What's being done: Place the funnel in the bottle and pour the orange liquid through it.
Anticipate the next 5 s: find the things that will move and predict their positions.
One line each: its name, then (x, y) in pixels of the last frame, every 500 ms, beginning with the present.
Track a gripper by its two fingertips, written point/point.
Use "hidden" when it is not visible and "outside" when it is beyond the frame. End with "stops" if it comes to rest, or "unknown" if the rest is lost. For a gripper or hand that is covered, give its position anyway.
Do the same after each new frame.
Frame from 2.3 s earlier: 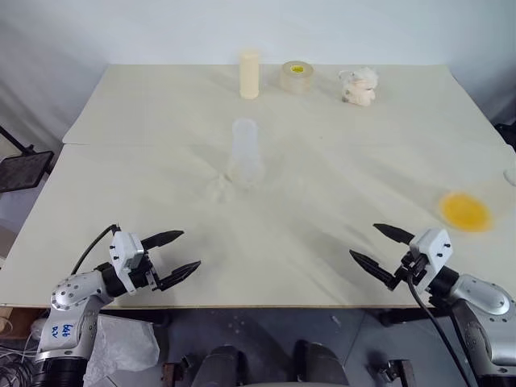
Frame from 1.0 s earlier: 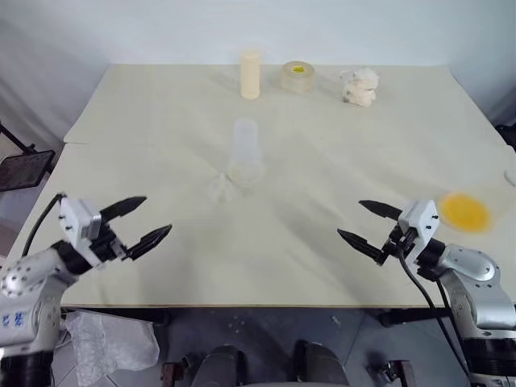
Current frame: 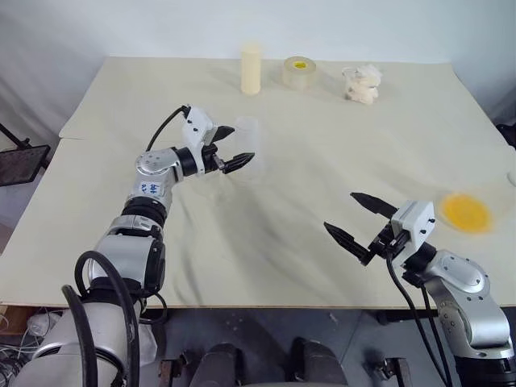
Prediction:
translucent conical flask: (246, 153) (249, 150) (289, 166) (317, 190) (319, 194) stops
left gripper: (235, 130)/(255, 154) (242, 124)/(260, 143) (287, 141)/(298, 163) (321, 164)/(331, 193) (321, 169)/(334, 206) (279, 161)/(292, 194) (221, 169)/(237, 199) (172, 183)/(193, 211) (188, 169)/(206, 198) (221, 164)/(228, 185) (223, 167)/(225, 173)
right gripper: (350, 193)/(323, 223) (352, 190)/(325, 219) (365, 198)/(341, 228) (377, 206)/(355, 237) (381, 205)/(358, 236) (380, 207)/(357, 238) (377, 207)/(355, 239) (371, 204)/(351, 237) (364, 204)/(344, 238) (357, 206)/(335, 241) (359, 205)/(337, 241)

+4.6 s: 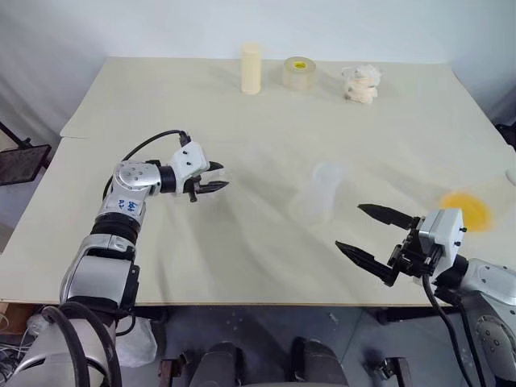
clear plastic funnel: (221, 185) (219, 180) (248, 126) (290, 120) (305, 123) (285, 140) (248, 146) (231, 142) stops
left gripper: (224, 167)/(229, 183) (223, 167)/(224, 171) (255, 113)/(257, 117) (301, 101)/(303, 105) (324, 104)/(326, 108) (247, 111)/(265, 123) (220, 133)/(241, 152) (214, 141)/(237, 161) (204, 136)/(232, 153) (184, 127)/(218, 139) (204, 131)/(236, 139)
right gripper: (357, 206)/(335, 241) (360, 205)/(338, 241) (371, 198)/(348, 235) (371, 204)/(346, 237) (373, 207)/(346, 239) (369, 199)/(343, 232) (367, 204)/(342, 237) (371, 210)/(344, 241) (374, 208)/(345, 240) (370, 202)/(342, 234) (371, 209)/(342, 241)

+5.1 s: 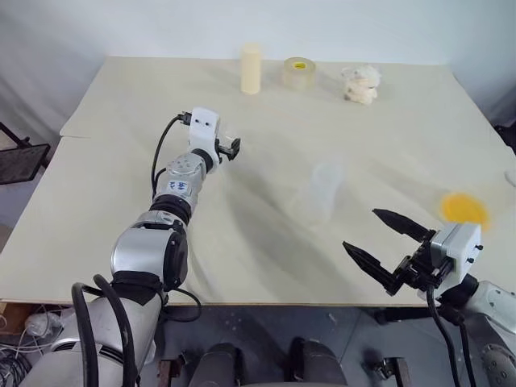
clear plastic funnel: (228, 140) (231, 148) (235, 141) (236, 130) (250, 128) (285, 138) (314, 148) (318, 155) (320, 164) (325, 171) (330, 173)
left gripper: (208, 132)/(240, 139) (223, 142)/(239, 145) (234, 137)/(240, 140) (236, 127)/(240, 130) (251, 128)/(253, 131) (282, 139)/(283, 143) (308, 149)/(306, 155) (311, 159)/(308, 165) (314, 167)/(308, 176) (326, 153)/(309, 179) (325, 100)/(309, 152)
right gripper: (372, 210)/(342, 242) (377, 207)/(345, 239) (377, 206)/(347, 237) (377, 204)/(348, 236) (377, 199)/(349, 233) (373, 200)/(346, 233) (369, 202)/(343, 234) (370, 201)/(342, 232) (370, 202)/(340, 233) (374, 203)/(344, 234) (392, 199)/(359, 231)

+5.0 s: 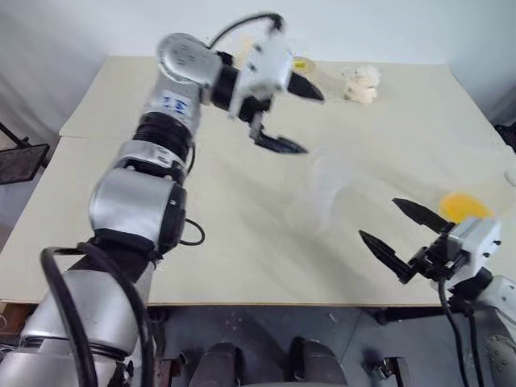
clear plastic juice bottle: (485, 198) (485, 198) (483, 198) (482, 198) (482, 198) (480, 194) (423, 142) (397, 126) (397, 118) (396, 109) (394, 105)
left gripper: (325, 100)/(309, 152) (268, 156)/(268, 192) (252, 193)/(257, 228) (259, 202)/(267, 239) (262, 200)/(270, 238) (259, 200)/(268, 237) (257, 187)/(263, 224) (260, 182)/(263, 220) (263, 185)/(264, 223) (264, 186)/(264, 225) (254, 182)/(256, 221)
right gripper: (392, 199)/(359, 231) (483, 201)/(435, 214) (513, 198)/(491, 205) (514, 186)/(508, 187) (514, 169)/(501, 168) (514, 160)/(495, 163) (457, 109)/(414, 121) (403, 111)/(373, 116) (371, 135)/(362, 118) (344, 154)/(352, 119) (345, 156)/(349, 122)

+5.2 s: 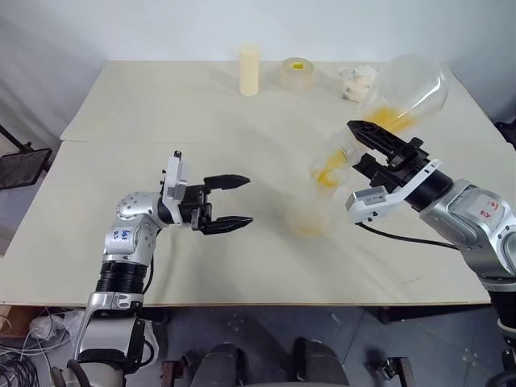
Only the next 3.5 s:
clear plastic juice bottle: (393, 103) (397, 95) (398, 89) (398, 84) (403, 84) (430, 115) (437, 159) (433, 171)
left gripper: (251, 180)/(253, 219) (251, 180)/(255, 219) (252, 181)/(255, 219) (253, 181)/(256, 219) (253, 180)/(257, 218) (254, 175)/(259, 211) (253, 173)/(262, 205) (249, 175)/(261, 201)
right gripper: (345, 156)/(347, 123) (348, 150)/(349, 116) (350, 147)/(349, 115) (350, 146)/(347, 117) (352, 139)/(357, 106) (429, 114)/(409, 104) (482, 128)/(444, 131) (493, 132)/(444, 130)

